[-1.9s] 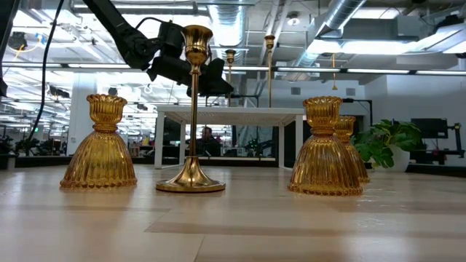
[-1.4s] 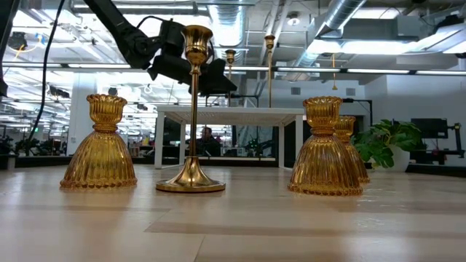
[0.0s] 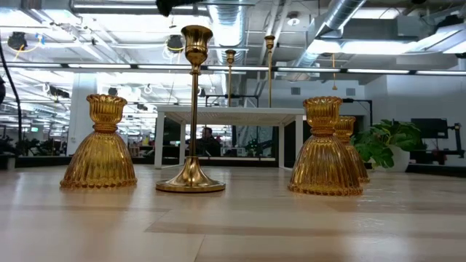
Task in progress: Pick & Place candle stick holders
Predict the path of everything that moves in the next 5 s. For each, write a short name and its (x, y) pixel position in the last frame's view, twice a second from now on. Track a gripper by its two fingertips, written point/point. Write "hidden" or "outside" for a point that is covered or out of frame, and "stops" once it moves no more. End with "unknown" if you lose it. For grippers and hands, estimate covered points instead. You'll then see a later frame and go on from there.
robot's left gripper: outside outside (159, 29)/outside (163, 35)/outside (164, 14)/outside (164, 13)/outside (166, 17)/outside (166, 44)/(145, 1) (187, 70)/(168, 33) (208, 75)/(195, 38) (210, 68)/(199, 38)

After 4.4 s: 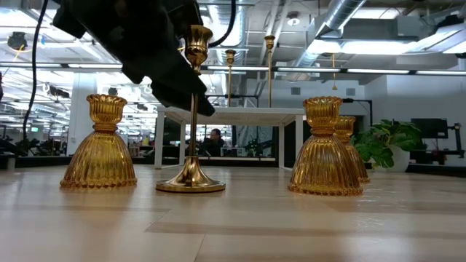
short brass candlestick holder: (193, 109) (193, 109) (193, 109) (206, 93) (224, 45) (208, 39) (193, 64) (194, 84) (197, 87) stops
robot's left gripper: (209, 74)/(195, 36) (210, 69)/(199, 37) (208, 51)/(203, 36) (221, 33)/(220, 28) (231, 3)/outside (207, 22)/(209, 21) (199, 55)/(200, 55) (202, 83)/(203, 83) (206, 83)/(208, 83) stops

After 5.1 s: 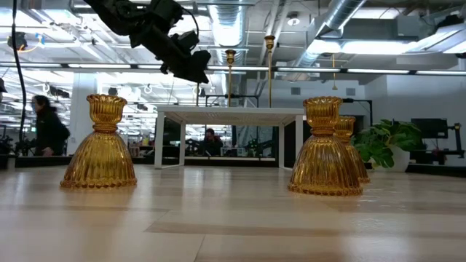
ribbed amber glass candle holder: (101, 143) (101, 143) (101, 143) (101, 143) (101, 143) (101, 143) (101, 143) (101, 143) (104, 143) (108, 143) (116, 143)
robot's left gripper: (205, 82)/(211, 82) (203, 79)/(214, 79) (197, 58)/(211, 56) (189, 38)/(202, 34) (193, 21)/(201, 5) (163, 18)/outside (101, 57)/(85, 15) (75, 87)/(53, 49) (85, 94)/(53, 56) (97, 99)/(59, 56) (124, 105)/(101, 71)

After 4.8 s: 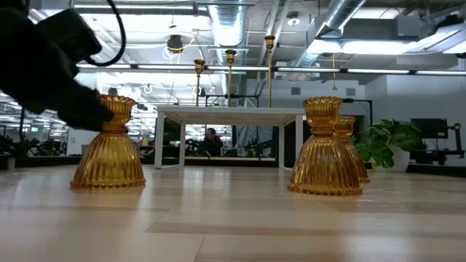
ribbed amber glass candle holder: (111, 143) (125, 144) (134, 143) (145, 125) (159, 97) (179, 76) (199, 55) (202, 58) (194, 78) (193, 85) (191, 92)
robot's left gripper: (117, 109)/(94, 76) (131, 102)/(116, 78) (140, 102)/(132, 88) (149, 88)/(145, 74) (157, 62)/(156, 47) (173, 34)/(176, 18) (194, 26)/(200, 15) (195, 48)/(203, 42) (193, 67)/(201, 64) (191, 78)/(199, 75) (192, 83)/(200, 80)

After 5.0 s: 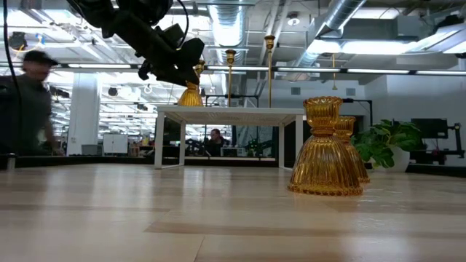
ribbed amber glass candle holder: (344, 150) (344, 150) (344, 150) (344, 150) (344, 150) (344, 150) (344, 150) (346, 150) (347, 149) (328, 121) (304, 85)
robot's left gripper: (192, 83)/(200, 80) (191, 84)/(203, 80) (187, 67)/(202, 60) (175, 23)/(187, 6) (172, 10)/outside (172, 7)/outside stops
robot's right gripper: outside outside outside (353, 33)/(352, 36) (373, 88)/(362, 102) (366, 130)/(357, 140) (358, 140)/(346, 145) (335, 143)/(326, 148) (332, 135)/(327, 139) (326, 127)/(323, 130) (294, 74)/(294, 78)

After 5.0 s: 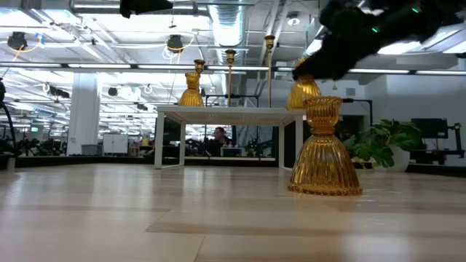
ribbed amber glass candle holder: (304, 85) (268, 68) (232, 79) (231, 84) (225, 91) (227, 92) (228, 92) (229, 92) stops
robot's right gripper: (294, 74)/(294, 78) (256, 58)/(258, 61) (223, 68)/(227, 70) (221, 74)/(226, 76) (216, 80)/(220, 82) (216, 83)/(221, 86) (219, 81)/(226, 83) (222, 78)/(229, 80) (256, 58)/(259, 63) (339, 48)/(333, 69) (363, 86)/(350, 105)

